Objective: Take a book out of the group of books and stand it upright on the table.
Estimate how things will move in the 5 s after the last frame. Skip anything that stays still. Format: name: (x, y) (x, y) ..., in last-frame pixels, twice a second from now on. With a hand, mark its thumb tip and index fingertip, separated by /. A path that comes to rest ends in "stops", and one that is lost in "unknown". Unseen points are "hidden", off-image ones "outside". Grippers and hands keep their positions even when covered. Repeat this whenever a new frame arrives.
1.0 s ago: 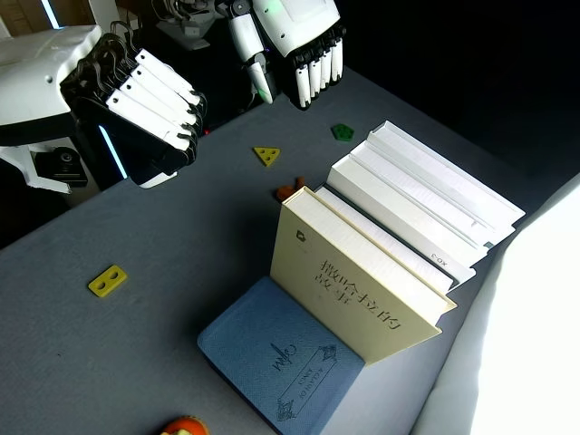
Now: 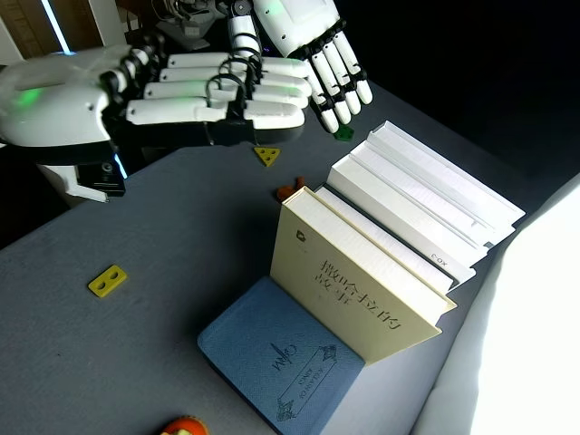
black hardcover book: (359, 265) (359, 265) (359, 265) (359, 265) (359, 265) (359, 263) (353, 257) (344, 247) (325, 224) (302, 207) (297, 217)
left robot hand: (195, 101)/(307, 70) (256, 130)/(357, 138) (286, 136)/(377, 165) (304, 145)/(394, 190) (298, 147)/(378, 198) (283, 130)/(358, 179) (268, 121)/(344, 163) (252, 111)/(327, 143) (232, 105)/(302, 129) (210, 118)/(269, 140) (208, 141)/(261, 164)

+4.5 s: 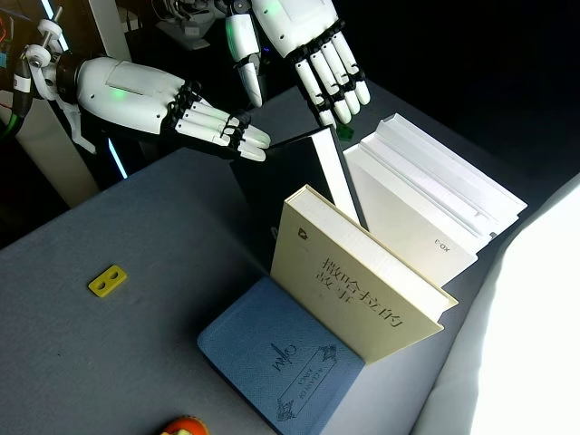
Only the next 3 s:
black hardcover book: (302, 207) (297, 217) (293, 228) (290, 233) (287, 237) stops
left robot hand: (210, 118)/(269, 140) (208, 141)/(261, 164) (205, 165)/(252, 188) (189, 147)/(242, 172) (174, 129)/(231, 156) (176, 125)/(209, 156) (172, 136)/(188, 152)
right robot hand: (259, 105)/(331, 131) (259, 105)/(331, 131) (258, 105)/(332, 131) (259, 105)/(332, 131) (259, 105)/(332, 131) (259, 104)/(303, 126) (266, 103)/(303, 109)

